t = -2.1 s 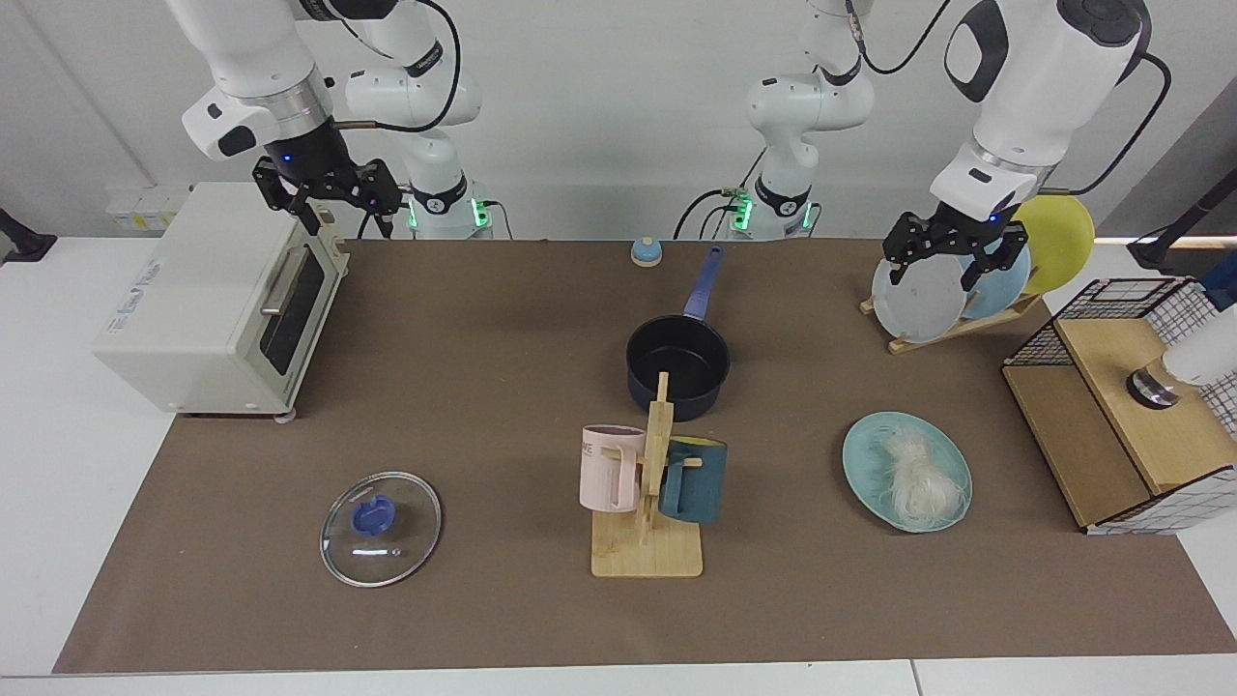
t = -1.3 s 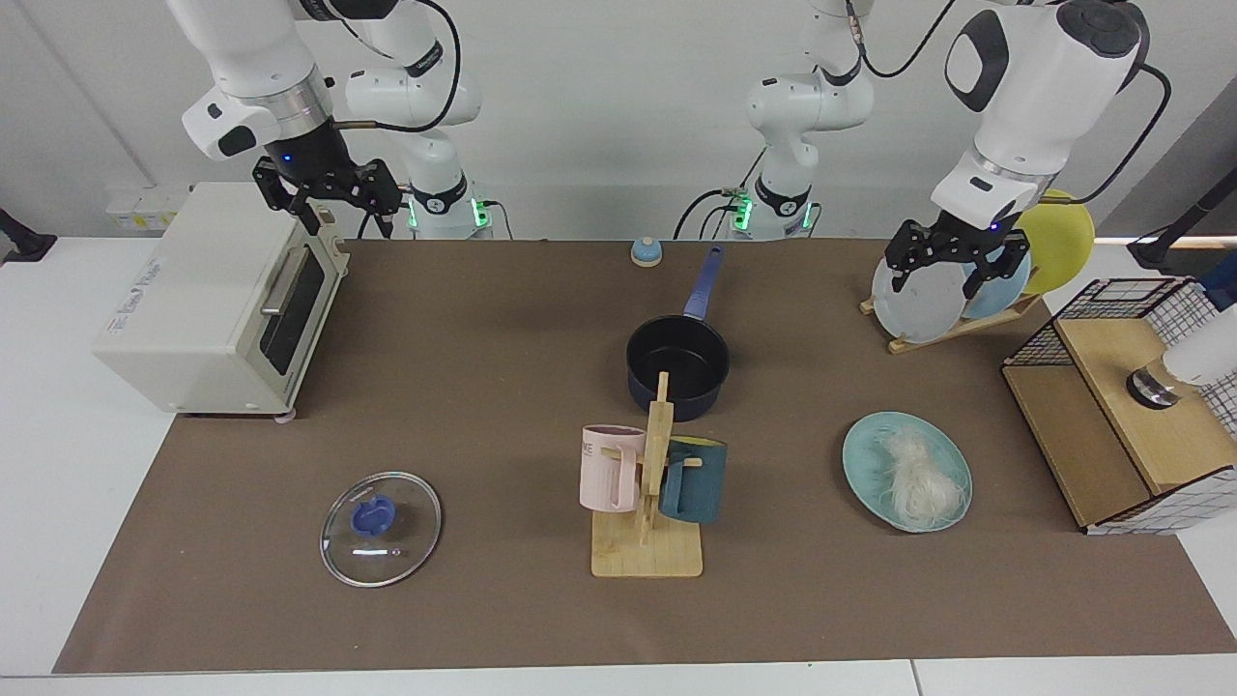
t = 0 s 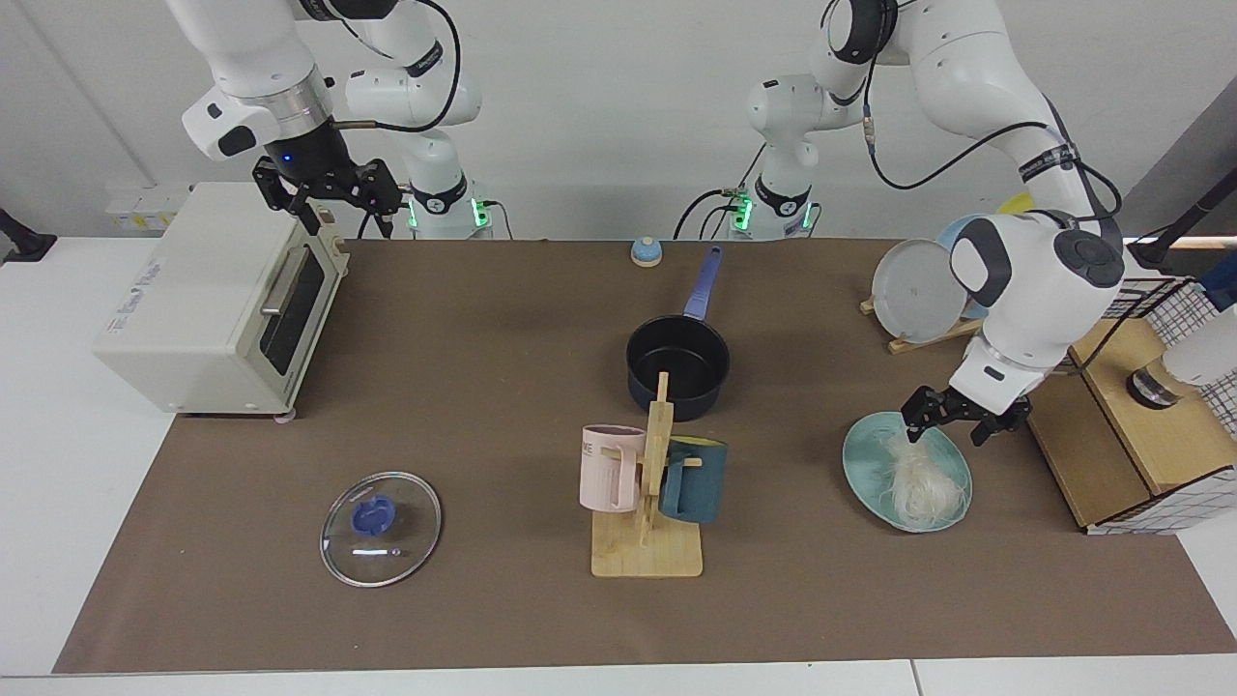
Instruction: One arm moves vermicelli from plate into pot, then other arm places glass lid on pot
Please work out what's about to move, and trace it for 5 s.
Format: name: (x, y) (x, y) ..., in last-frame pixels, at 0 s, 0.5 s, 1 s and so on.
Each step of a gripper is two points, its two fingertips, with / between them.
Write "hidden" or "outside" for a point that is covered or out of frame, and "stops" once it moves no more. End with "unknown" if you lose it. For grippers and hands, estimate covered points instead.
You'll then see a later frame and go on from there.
white vermicelli bundle: (918, 479) (918, 479) (918, 479) (922, 483) (928, 476) (873, 434) (763, 382) (692, 365) (683, 365) stops
robot's left gripper: (915, 440)/(972, 442) (904, 476)/(958, 476) (892, 485)/(944, 483) (897, 496)/(931, 494) (903, 493)/(931, 492) (875, 435)/(903, 435) (739, 388)/(766, 383) (668, 369)/(692, 365) (666, 373)/(703, 367) (767, 371)/(823, 368) (872, 376)/(933, 382)

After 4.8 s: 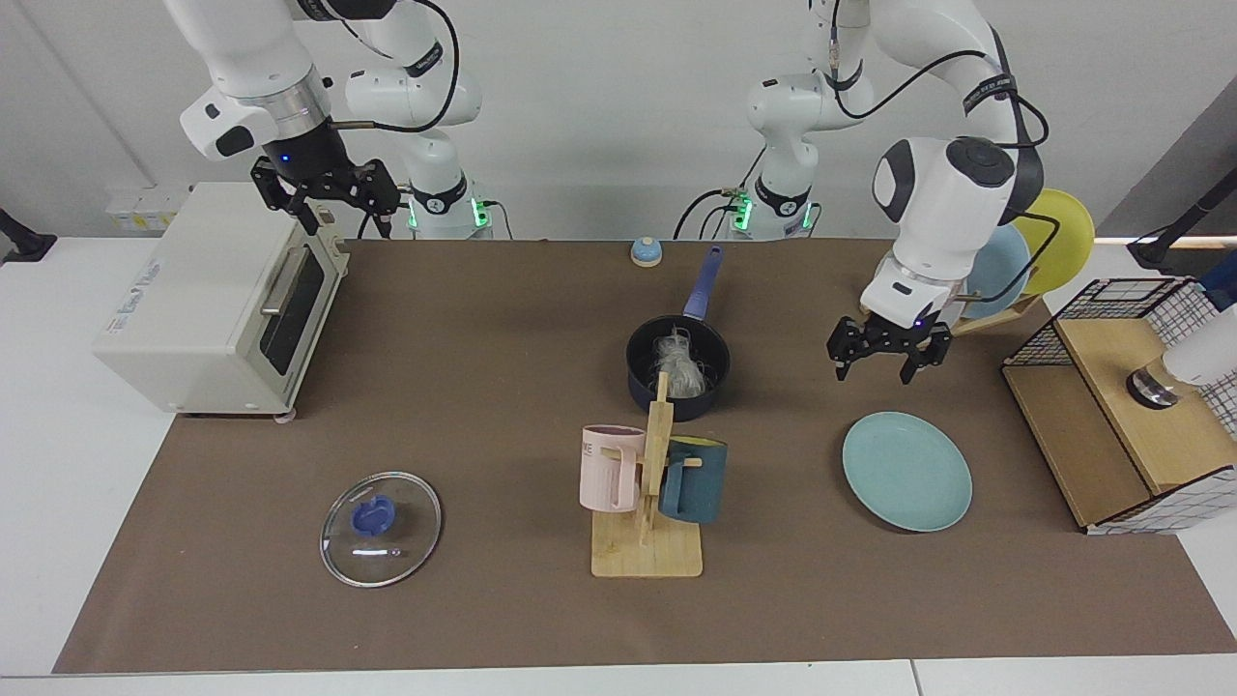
glass lid with blue knob: (381, 528) (381, 528) (381, 528) (381, 528) (381, 528) (381, 528) (381, 528) (381, 528) (391, 477) (569, 355) (660, 338)
robot's left gripper: (839, 377)/(897, 379) (895, 353)/(959, 358) (916, 300)/(981, 300) (916, 292)/(981, 291) (912, 289)/(978, 289) (922, 283)/(988, 281) stops
robot's right gripper: (319, 231)/(386, 233) (302, 240)/(370, 243) (317, 405)/(384, 409) (334, 491)/(396, 495) (339, 507)/(400, 508) (341, 519)/(401, 519) (350, 526)/(404, 524) (355, 528)/(397, 527) (356, 478)/(401, 476) (541, 343)/(584, 346) (653, 325)/(692, 329)

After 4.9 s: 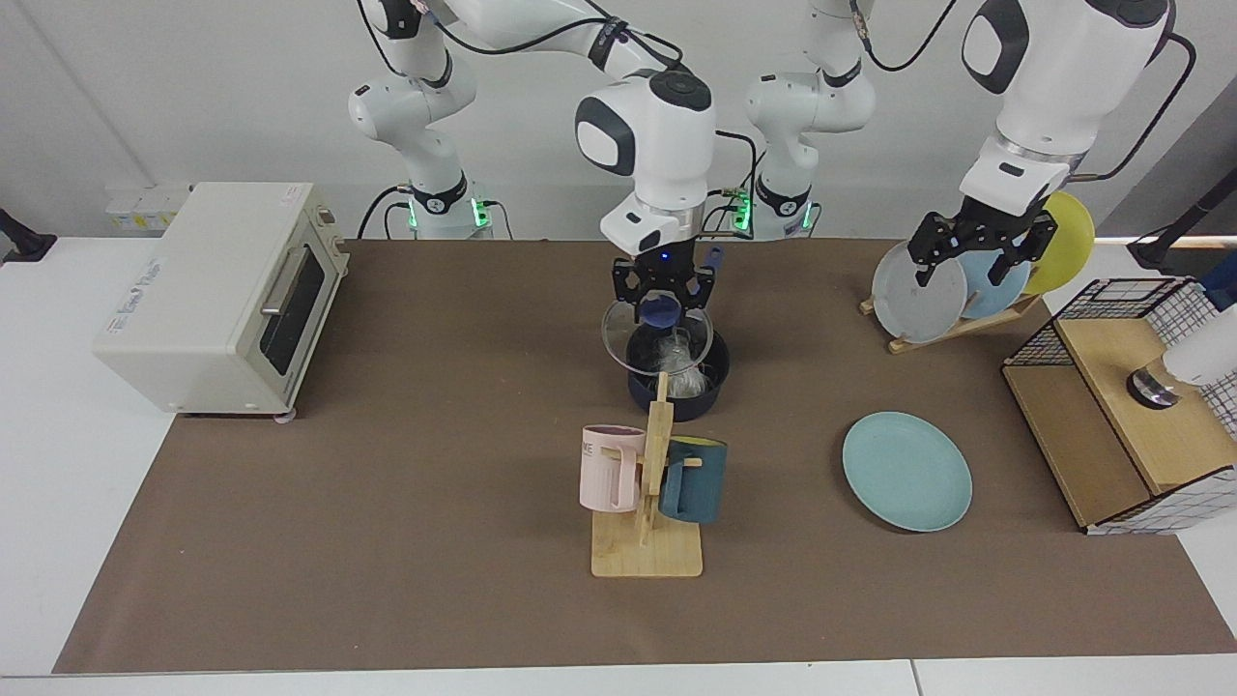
glass lid with blue knob: (657, 333) (675, 363) (678, 363) stops
robot's right gripper: (642, 321)/(682, 325) (659, 353)/(697, 358) (664, 354)/(702, 358) (665, 352)/(702, 355) (663, 348)/(700, 352) (664, 344)/(701, 348) (644, 341)/(700, 349) (526, 304)/(591, 314) (459, 297)/(526, 307) (432, 303)/(499, 313) (403, 306)/(468, 319)

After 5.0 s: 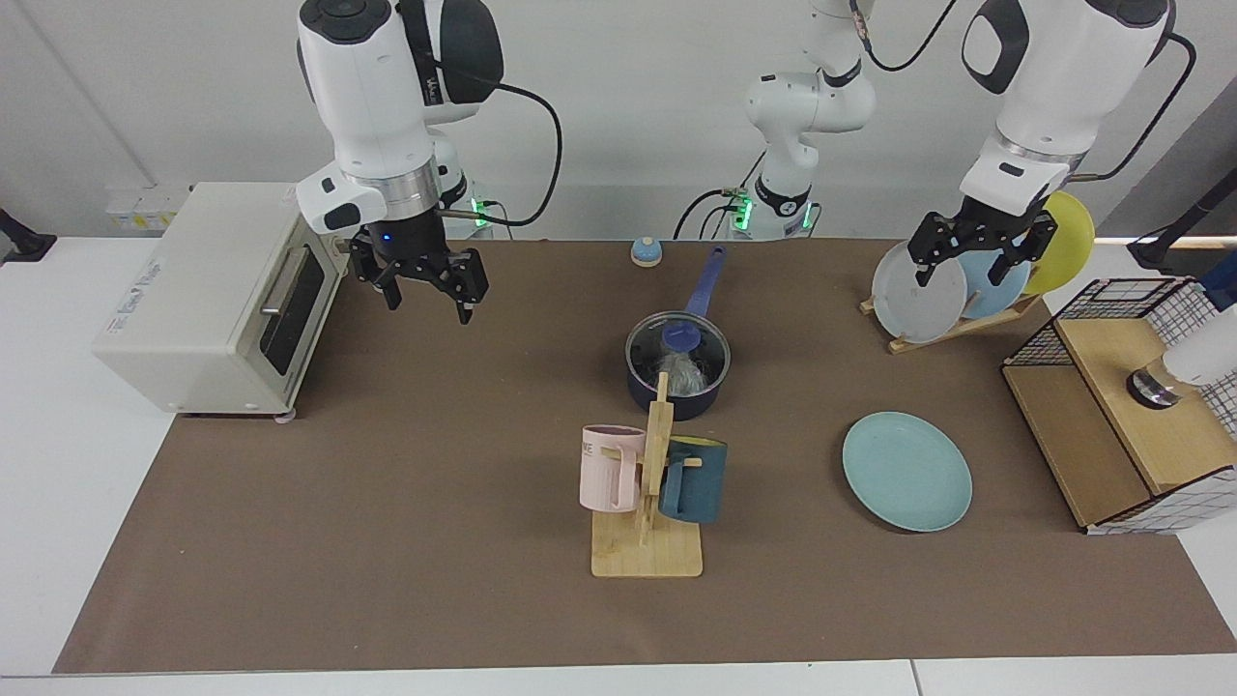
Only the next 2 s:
robot's right gripper: (399, 306)/(464, 319) (315, 312)/(382, 322) (323, 308)/(389, 318) (321, 292)/(388, 301) (316, 291)/(382, 301)

